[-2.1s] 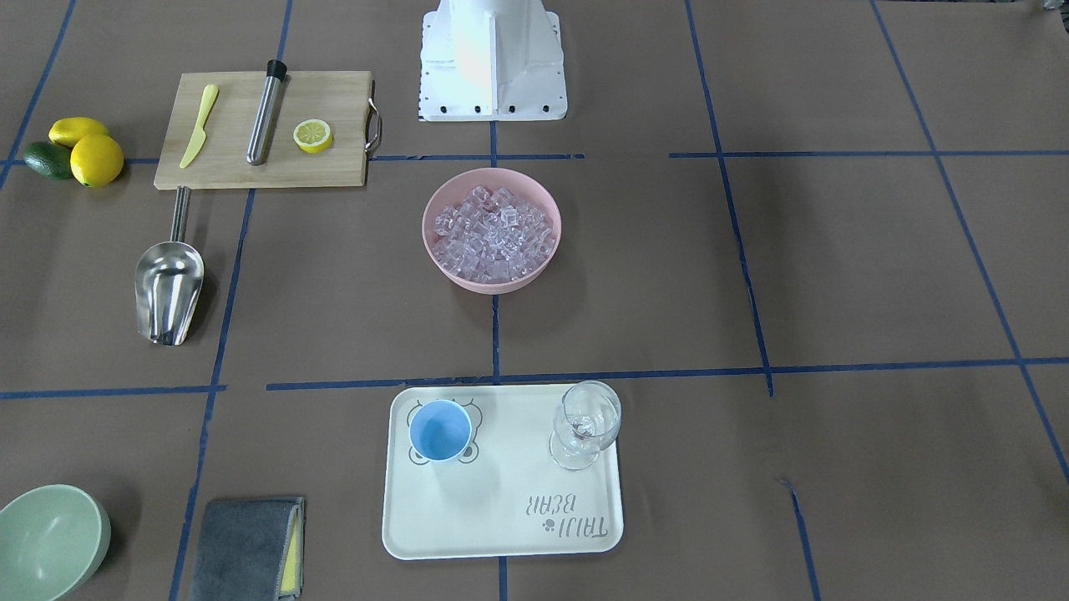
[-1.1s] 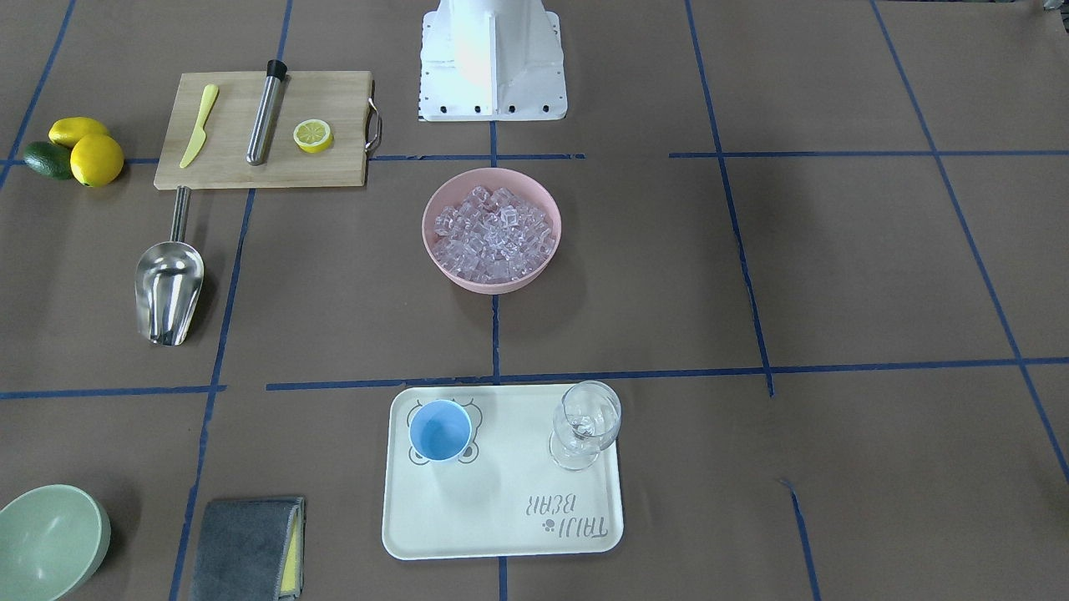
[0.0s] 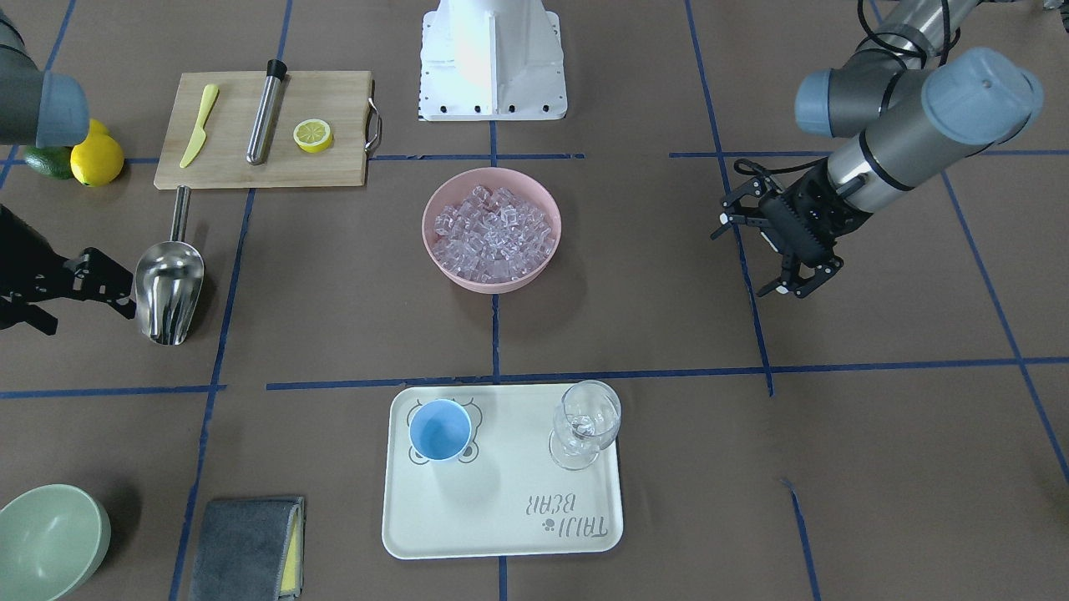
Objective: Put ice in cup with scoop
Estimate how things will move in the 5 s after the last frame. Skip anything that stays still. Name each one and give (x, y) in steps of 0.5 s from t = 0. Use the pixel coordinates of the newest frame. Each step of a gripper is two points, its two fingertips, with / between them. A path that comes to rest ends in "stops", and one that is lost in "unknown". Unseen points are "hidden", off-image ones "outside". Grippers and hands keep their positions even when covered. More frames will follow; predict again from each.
metal scoop: (170, 280) (170, 280) (170, 280) (170, 280) (169, 280) (167, 279) (164, 286) (160, 293) (171, 295) (197, 289) (228, 282)
robot's left gripper: (763, 294)/(720, 242) (724, 286)/(686, 232) (706, 283)/(670, 228) (707, 284)/(670, 230) (715, 296)/(676, 243) stops
robot's right gripper: (128, 313)/(55, 329) (171, 251)/(111, 253) (203, 227)/(146, 224) (213, 216)/(160, 214) (201, 217)/(181, 216) (197, 215)/(185, 215) (198, 209)/(184, 210) (192, 218)/(177, 221) (196, 229)/(180, 234) (178, 231)/(159, 238) (187, 230)/(168, 237)

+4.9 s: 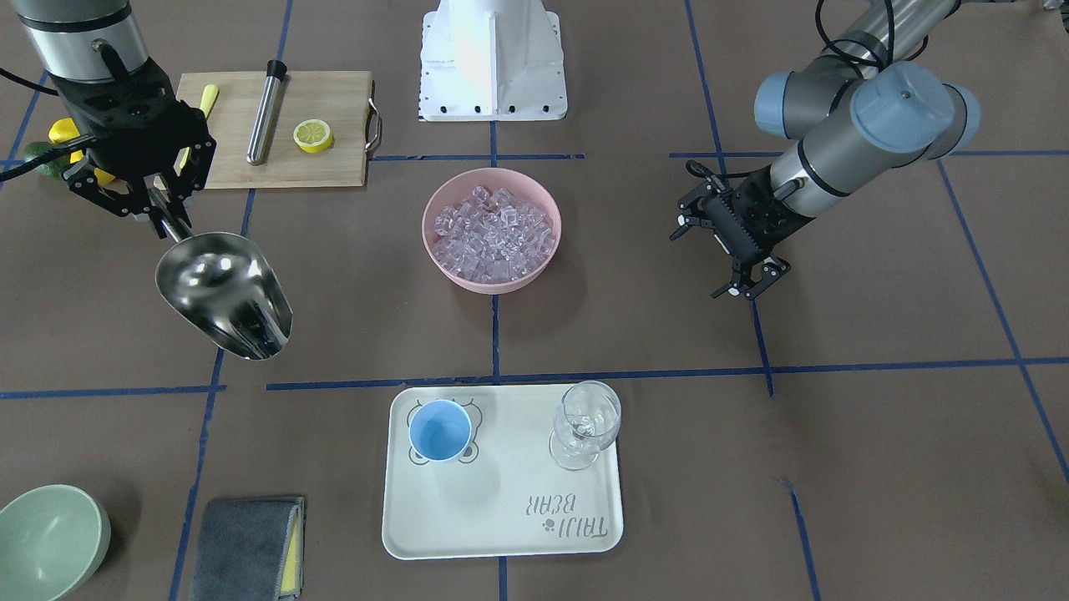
metal scoop: (217, 285) (263, 273) (306, 251) (344, 213) (361, 197) (366, 192) (370, 187) (375, 187) (383, 190) (404, 190) (396, 190)
robot's left gripper: (714, 295)/(676, 242) (712, 295)/(674, 242) (709, 294)/(671, 242) (675, 282)/(643, 228) (617, 273)/(596, 220) (584, 272)/(572, 225) (570, 270)/(561, 223) (565, 269)/(556, 222) stops
robot's right gripper: (185, 227)/(166, 234) (209, 226)/(192, 233) (227, 208)/(213, 216) (251, 169)/(242, 179) (281, 156)/(274, 166) (272, 142)/(265, 153) (276, 142)/(270, 153) (288, 150)/(282, 162) (295, 149)/(291, 161) (324, 148)/(321, 161) (324, 145)/(322, 159)

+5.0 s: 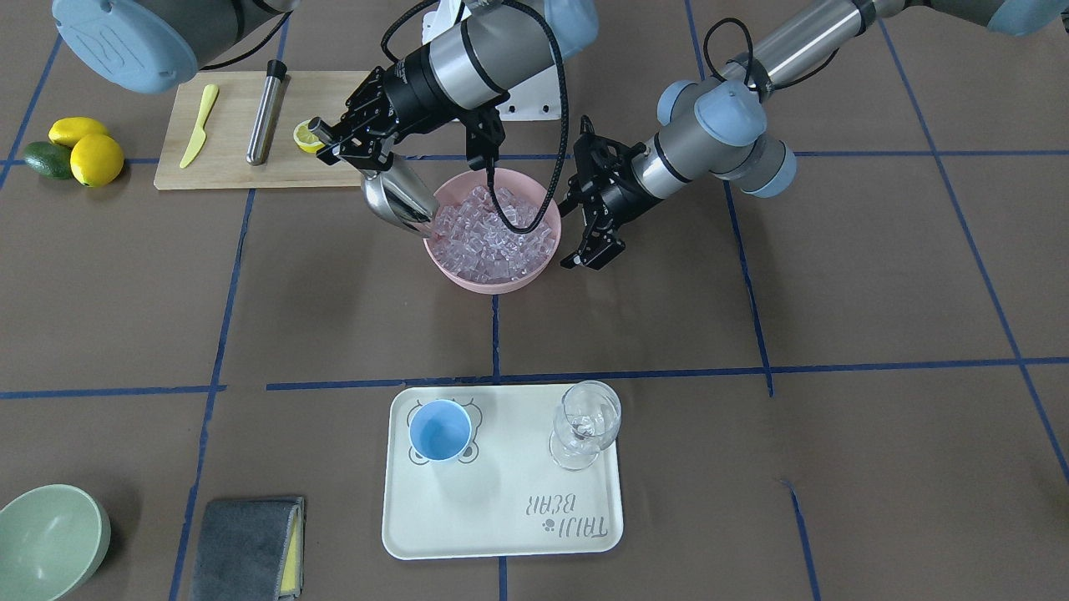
metal scoop: (396, 190) (404, 191) (413, 195) (423, 203) (434, 212) (441, 222) (447, 231) (453, 240) (459, 240) stops
robot's right gripper: (324, 145)/(322, 158) (333, 141)/(332, 154) (340, 145)/(339, 158) (351, 154)/(351, 167) (369, 169)/(369, 182) (380, 200)/(381, 212) (361, 222)/(361, 233) (378, 240)/(377, 250) (385, 240)/(384, 250) (400, 235)/(398, 246) (386, 240)/(384, 250)

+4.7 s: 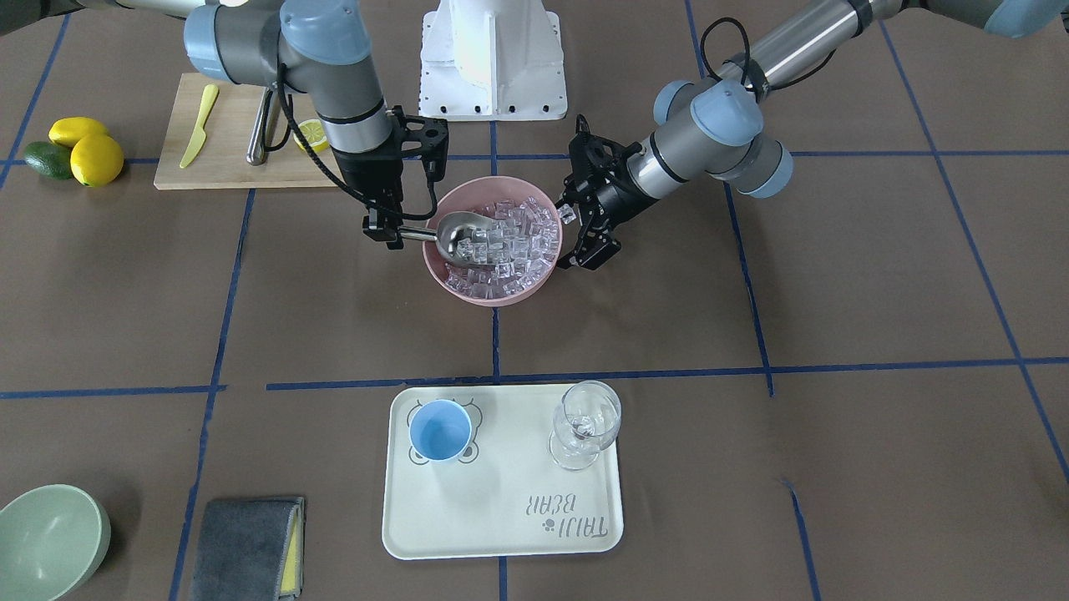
metal scoop: (469, 239) (466, 236) (462, 233) (449, 237) (401, 267) (353, 298) (314, 326) (323, 344) (333, 361) (353, 361) (373, 359)
robot's left gripper: (557, 267)/(549, 220) (557, 268)/(549, 220) (558, 269)/(550, 221) (570, 274)/(561, 227) (629, 301)/(609, 252) (731, 334)/(694, 285) (909, 349)/(847, 306) outside/(994, 295) outside/(1036, 289) outside/(1046, 287) outside/(1047, 288)
robot's right gripper: (399, 236)/(397, 246) (377, 241)/(375, 251) (375, 234)/(373, 246) (373, 227)/(370, 240) (361, 227)/(356, 240) (296, 259)/(286, 273) (248, 277)/(236, 290) (254, 286)/(241, 297) (285, 299)/(271, 310) (309, 294)/(296, 305) (322, 286)/(308, 296)

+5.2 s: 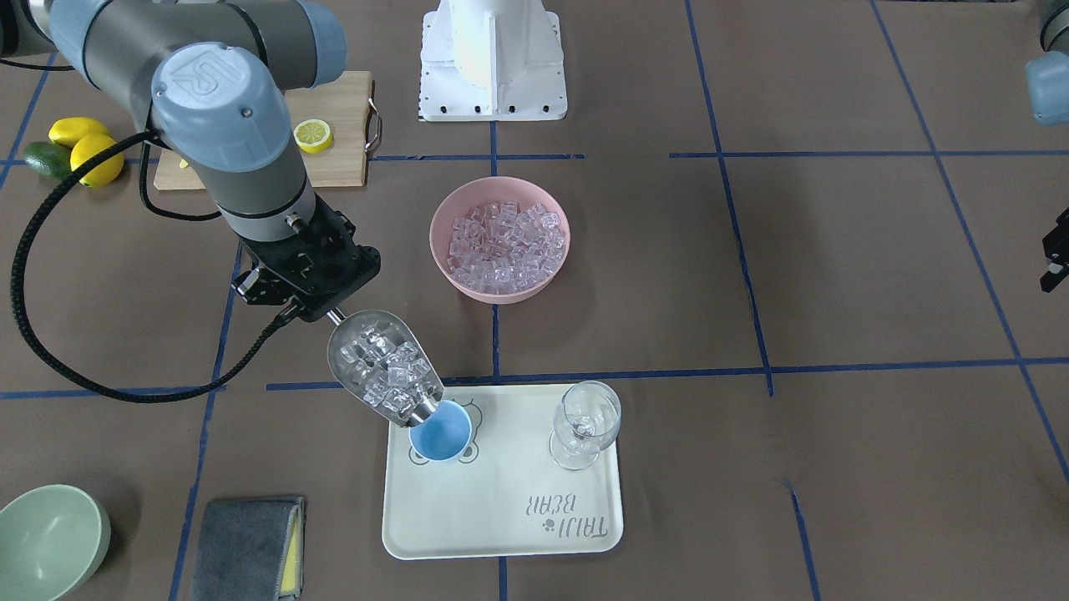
metal scoop: (379, 359) (384, 366) (389, 372) (384, 377) (385, 382) (389, 387) (319, 370) (220, 344) (130, 320) (82, 302) (34, 285)
robot's right gripper: (328, 287)/(314, 297) (333, 290)/(318, 300) (337, 286)/(322, 295) (333, 285)/(318, 294) (345, 289)/(329, 298) (344, 286)/(327, 295) (341, 280)/(324, 288) (256, 241)/(237, 249) (112, 218)/(91, 222) (62, 190)/(41, 191) (73, 200)/(55, 199)

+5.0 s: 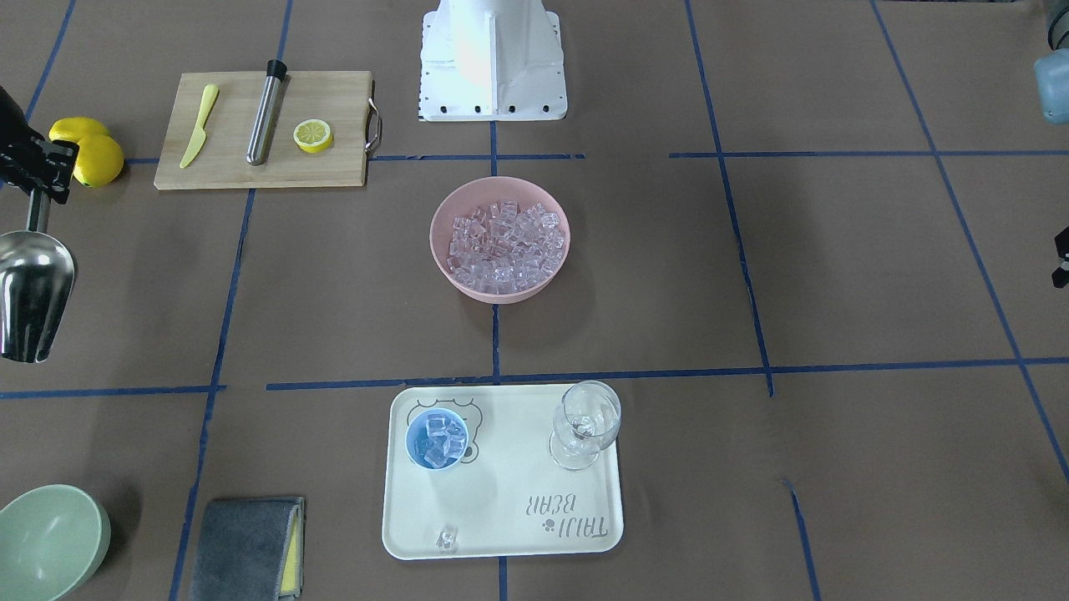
metal scoop: (32, 284) (81, 281) (129, 279) (135, 280) (141, 280) stops
robot's left gripper: outside/(1058, 283) outside/(1058, 286) outside/(1057, 292) outside/(1057, 295) outside/(1057, 297) outside/(1065, 287) outside outside stops
robot's right gripper: (75, 201)/(58, 199) (130, 207)/(115, 205) (156, 210)/(141, 209) (164, 210)/(148, 209) (179, 204)/(120, 200) (110, 211)/(40, 212) outside outside outside outside outside

